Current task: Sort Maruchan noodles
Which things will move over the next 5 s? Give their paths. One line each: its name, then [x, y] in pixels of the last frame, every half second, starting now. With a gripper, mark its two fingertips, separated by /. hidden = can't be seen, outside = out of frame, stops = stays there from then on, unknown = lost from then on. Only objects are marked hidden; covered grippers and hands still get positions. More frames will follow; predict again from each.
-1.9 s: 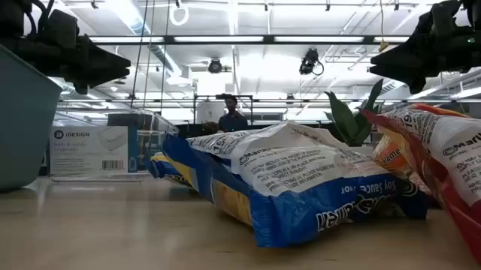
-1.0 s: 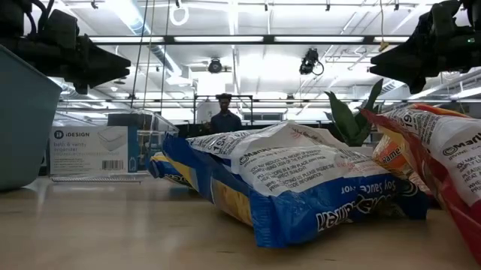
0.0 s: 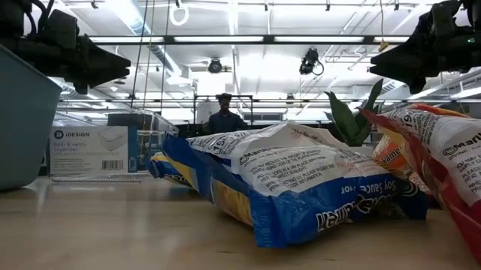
robot's left gripper: [129, 72]/[130, 65] [127, 55]/[119, 41] [126, 52]/[117, 35] [129, 53]/[122, 34] [167, 43]/[165, 30] [181, 52]/[178, 40] [186, 63]/[181, 52] [181, 109]/[162, 107] [262, 90]/[245, 100] [283, 109]/[258, 124] [294, 128]/[267, 146]
robot's right gripper: [371, 63]/[370, 71] [371, 63]/[370, 71] [370, 54]/[369, 63] [371, 49]/[369, 61] [363, 41]/[362, 51] [347, 29]/[346, 37] [355, 29]/[355, 36] [356, 25]/[355, 33] [356, 26]/[355, 34] [355, 33]/[354, 40] [354, 34]/[354, 42]

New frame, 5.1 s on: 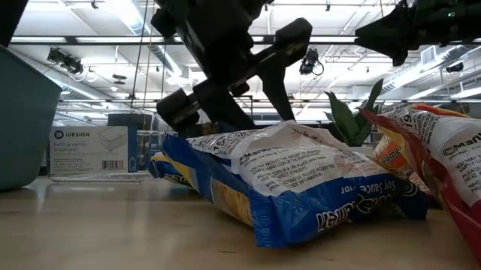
blue ramen packet: hidden hidden [296, 147] [287, 82] [229, 64] [167, 70] [131, 85] [118, 94] [110, 101] [107, 103] [103, 105]
robot's left gripper: [292, 128]/[267, 145] [284, 134]/[275, 140] [293, 116]/[292, 117] [285, 23]/[285, 24] [231, 24]/[231, 24] [176, 30]/[176, 30] [143, 48]/[143, 48] [124, 67]/[124, 67] [115, 62]/[115, 62] [116, 64]/[116, 64] [108, 68]/[107, 68]

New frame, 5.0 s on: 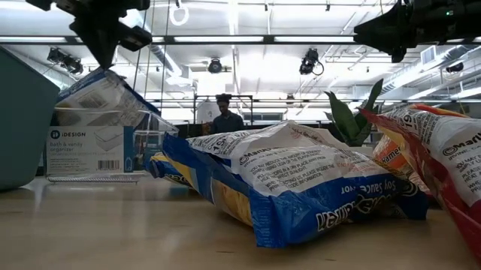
blue ramen packet: [103, 105] [106, 103] [110, 101] [113, 107] [120, 128] [126, 142] [126, 148] stops
robot's left gripper: [108, 68]/[107, 68] [110, 69]/[109, 69] [119, 67]/[119, 67] [123, 65]/[123, 65] [129, 88]/[128, 88] [163, 92]/[154, 89] [144, 98]/[136, 93] [181, 83]/[169, 81] [181, 124]/[159, 130] [178, 154]/[154, 159] [178, 175]/[160, 178]

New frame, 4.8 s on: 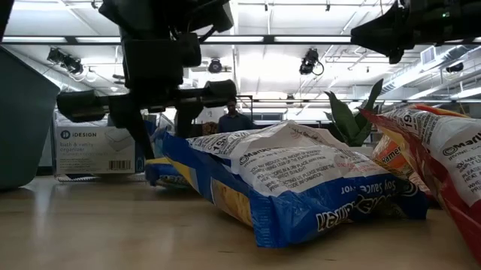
blue ramen packet: [195, 172] [192, 175] [193, 173] [193, 172] [193, 173] [189, 175] [196, 165] [199, 119] [189, 107] [170, 117] [151, 127]
robot's left gripper: [181, 171]/[157, 175] [169, 175]/[168, 176] [190, 143]/[187, 144] [210, 124]/[201, 121] [191, 158]/[182, 155] [182, 177]/[175, 176] [191, 158]/[191, 158] [204, 88]/[203, 88] [179, 50]/[179, 50] [143, 82]/[143, 82] [132, 114]/[131, 114]

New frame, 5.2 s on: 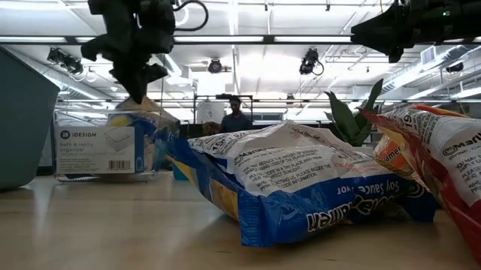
blue ramen packet: [143, 130] [132, 144] [128, 148] stops
blue ramen packet: [293, 182] [293, 182] [293, 182] [293, 182] [293, 182] [293, 182] [293, 182] [293, 182] [283, 162] [257, 111] [231, 59]
robot's left gripper: [142, 105]/[141, 105] [136, 128]/[135, 128] [144, 119]/[135, 124] [210, 61]/[199, 64] [208, 91]/[183, 96] [193, 121]/[157, 120] [186, 99]/[140, 102] [194, 110]/[151, 124] [201, 146]/[162, 164] [189, 163]/[186, 165] [209, 23]/[209, 23]
robot's right gripper: [350, 32]/[350, 39] [350, 32]/[350, 39] [350, 32]/[350, 39] [350, 32]/[350, 39] [349, 32]/[349, 40] [349, 33]/[349, 40] [344, 41]/[344, 50] stops

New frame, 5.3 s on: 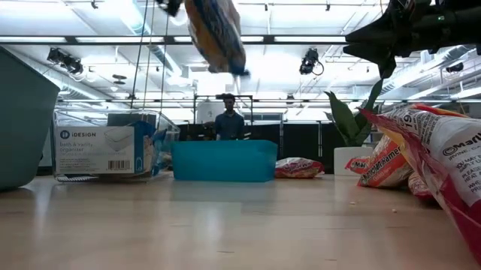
blue ramen packet: [215, 29] [169, 63] [130, 89] [122, 83] [123, 100] [124, 118] [125, 135] [125, 141] stops
robot's left gripper: outside [145, 46]/[145, 45] [118, 53]/[118, 53] [108, 41]/[108, 41] [110, 95]/[110, 94] [119, 115]/[121, 113] [141, 92]/[141, 87] [147, 115]/[146, 114] [149, 142]/[149, 143] [172, 103]/[173, 101] [230, 94]/[233, 91]

